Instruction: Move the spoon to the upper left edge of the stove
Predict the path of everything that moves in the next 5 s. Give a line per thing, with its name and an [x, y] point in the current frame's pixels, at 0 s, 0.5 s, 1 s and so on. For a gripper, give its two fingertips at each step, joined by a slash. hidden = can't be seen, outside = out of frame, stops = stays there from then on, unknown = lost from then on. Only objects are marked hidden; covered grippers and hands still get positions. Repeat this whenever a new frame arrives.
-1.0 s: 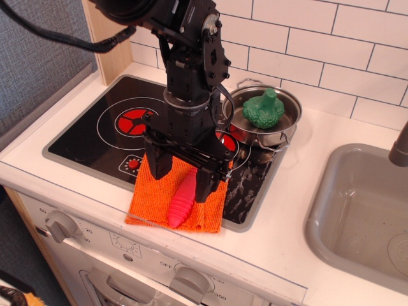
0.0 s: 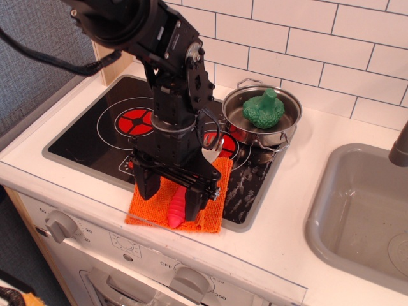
red-handled spoon with metal tines: [193, 182] [191, 182] [189, 180] [184, 157] [174, 134] [145, 105] [127, 90] [121, 88] stops
black robot gripper: [148, 198]/[191, 219] [153, 205]/[187, 223] [157, 210]/[179, 222] [151, 188]/[174, 198] [140, 166]/[164, 175] [114, 134]/[139, 141] [102, 112]/[120, 117] [94, 107]/[115, 113] [84, 107]/[118, 116] [78, 84]/[114, 93] [87, 96]/[123, 106]

